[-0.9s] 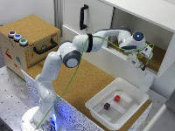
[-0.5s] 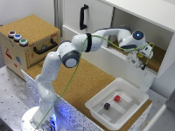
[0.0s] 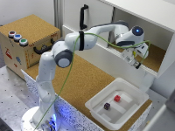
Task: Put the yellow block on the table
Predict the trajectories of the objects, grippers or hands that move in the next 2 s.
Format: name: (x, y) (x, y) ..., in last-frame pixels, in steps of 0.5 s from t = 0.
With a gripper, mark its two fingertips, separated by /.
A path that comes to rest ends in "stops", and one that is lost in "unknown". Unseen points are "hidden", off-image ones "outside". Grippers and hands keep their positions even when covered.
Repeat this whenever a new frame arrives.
yellow block: (135, 53) (119, 55) (97, 63) (87, 68) (83, 70)
gripper: (137, 53)/(134, 51) (119, 57)/(116, 55) (98, 64)/(95, 62) (88, 68)/(85, 66) (85, 70)/(83, 68)

